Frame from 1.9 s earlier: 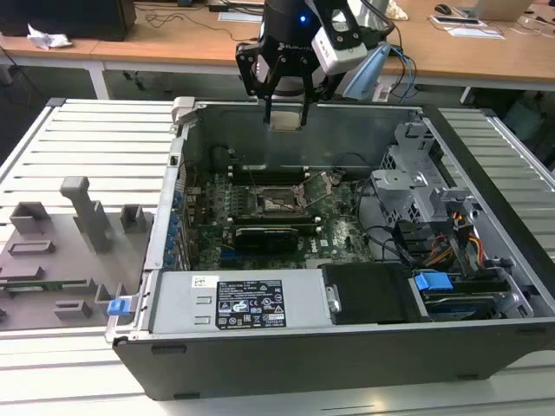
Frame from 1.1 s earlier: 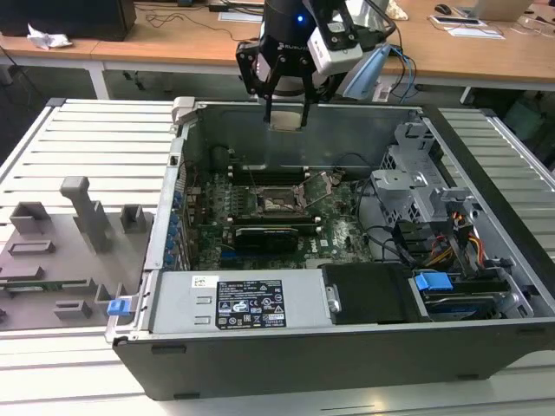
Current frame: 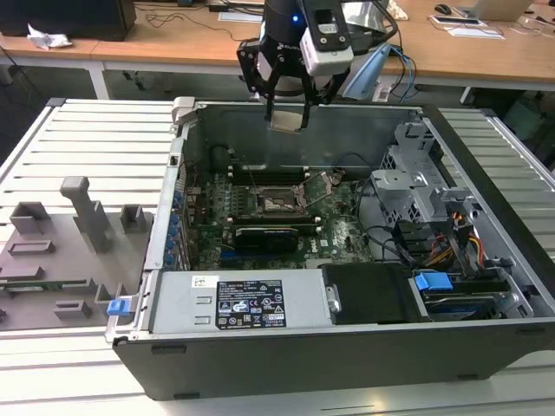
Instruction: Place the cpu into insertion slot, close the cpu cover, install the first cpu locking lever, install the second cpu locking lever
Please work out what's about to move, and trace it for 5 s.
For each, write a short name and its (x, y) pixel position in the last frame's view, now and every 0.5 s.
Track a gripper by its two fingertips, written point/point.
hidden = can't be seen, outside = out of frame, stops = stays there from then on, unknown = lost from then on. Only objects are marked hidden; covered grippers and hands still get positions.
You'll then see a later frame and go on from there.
gripper: (302, 127)/(272, 122) (302, 128)/(273, 122) (303, 130)/(275, 122) (303, 132)/(277, 122) (304, 134)/(278, 122) (304, 135)/(280, 123) (304, 137)/(282, 123) (303, 138)/(283, 124) (303, 140)/(285, 124) stops

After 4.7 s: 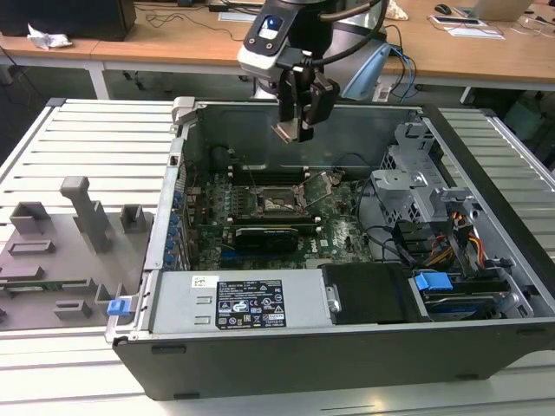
silver CPU chip: (290, 130) (292, 132) (293, 134) (294, 135) (294, 138) (294, 140) (295, 142) (295, 144) (294, 147) (293, 150) (292, 153)
gripper: (303, 142)/(287, 125) (302, 144)/(289, 126) (301, 145)/(290, 128) (301, 147)/(291, 129) (300, 150)/(291, 132) (300, 151)/(291, 133) (299, 153)/(293, 135) (298, 156)/(293, 137) (297, 160)/(292, 142) (296, 163)/(291, 144) (295, 165)/(290, 147)

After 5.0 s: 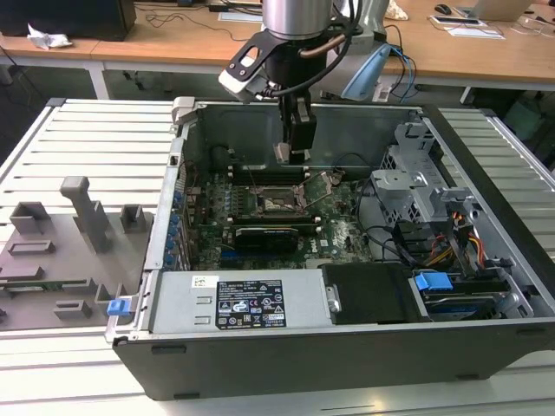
silver CPU chip: (292, 153) (291, 155) (290, 158) (289, 160) (289, 163) (288, 166) (287, 169) (287, 172) (287, 173) stops
gripper: (295, 165)/(290, 147) (295, 167)/(289, 149) (294, 170)/(289, 151) (293, 172)/(288, 154) (292, 175)/(287, 157) (291, 179)/(287, 160) (290, 182)/(287, 164) (290, 184)/(287, 166) (290, 186)/(287, 167) stops

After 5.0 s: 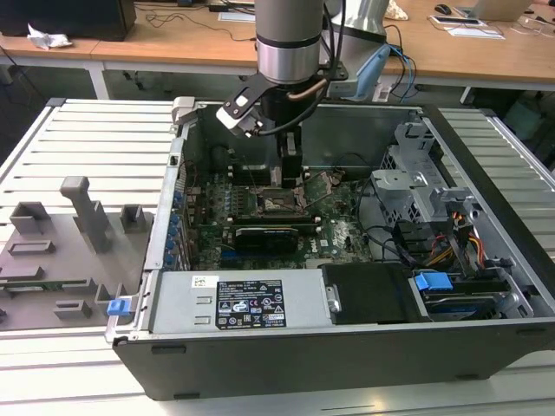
silver CPU chip: (285, 177) (285, 180) (285, 183) (284, 185) (284, 186) (283, 188) (282, 191) (281, 193) (280, 195) stops
gripper: (288, 189)/(286, 170) (287, 191)/(285, 173) (287, 195)/(285, 177) (287, 196)/(284, 178) (286, 198)/(284, 180) (286, 200)/(284, 182) (284, 205)/(282, 187) (282, 206)/(280, 189) stops

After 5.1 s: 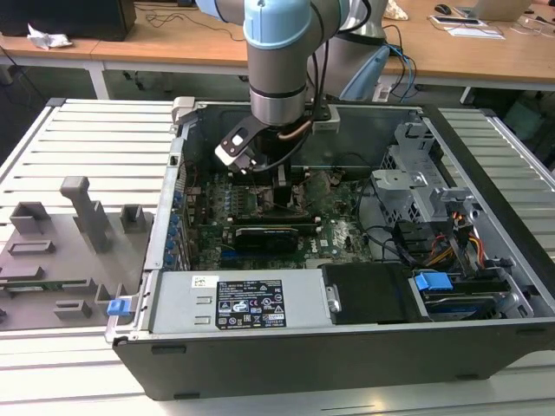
gripper: (280, 210)/(278, 193) (280, 211)/(278, 193) (280, 212)/(278, 191) (280, 211)/(278, 190) (280, 211)/(278, 190) (280, 210)/(278, 190) (280, 209)/(278, 188) (280, 206)/(278, 187) (280, 202)/(279, 194) stops

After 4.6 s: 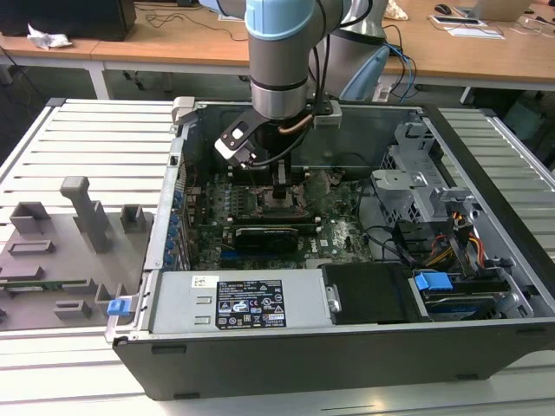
gripper: (280, 198)/(280, 198) (280, 198)/(280, 197) (280, 196)/(280, 195) (281, 193)/(281, 193) (285, 193)/(285, 193) (286, 188)/(285, 188) (295, 185)/(295, 185) (296, 180)/(296, 180) (308, 180)/(308, 180) (316, 178)/(316, 178) (323, 178)/(323, 178)

